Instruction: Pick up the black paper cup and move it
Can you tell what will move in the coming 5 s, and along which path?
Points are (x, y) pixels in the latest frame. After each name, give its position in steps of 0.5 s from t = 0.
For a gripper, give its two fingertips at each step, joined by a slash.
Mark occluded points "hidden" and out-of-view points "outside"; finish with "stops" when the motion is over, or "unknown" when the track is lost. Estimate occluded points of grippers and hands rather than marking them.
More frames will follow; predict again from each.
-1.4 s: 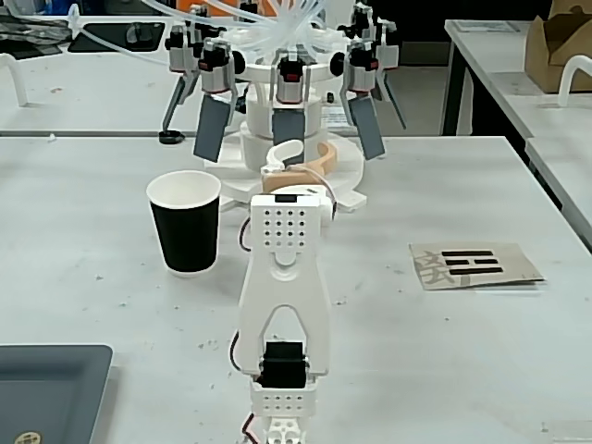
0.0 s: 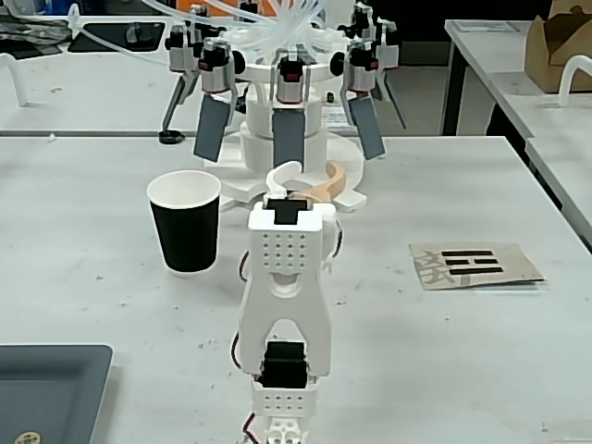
white and tan robot gripper: (298, 166)/(330, 166) (267, 184)/(326, 186) (236, 202)/(322, 205) (192, 220)/(312, 223) (152, 245)/(284, 218) (134, 240)/(261, 209) (126, 231)/(248, 201) (117, 223)/(235, 194) (107, 219)/(223, 191) (133, 205)/(220, 191) (155, 198)/(219, 191)

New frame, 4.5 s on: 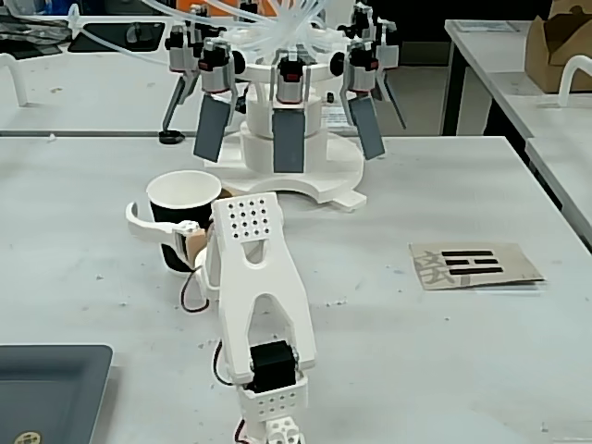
black paper cup: (186, 223) (189, 221) (197, 216) (208, 211) (227, 209) (245, 210) (264, 212) (283, 214) (291, 202) (292, 184) (293, 178)
white and tan robot gripper: (133, 205)/(220, 191) (155, 198)/(219, 191) (166, 193)/(225, 189) (180, 187)/(236, 183) (199, 184)/(256, 180) (219, 184)/(275, 181) (238, 185)/(295, 185) (258, 186)/(314, 188) (266, 174)/(321, 177) (268, 156)/(321, 159) (270, 150)/(322, 153)

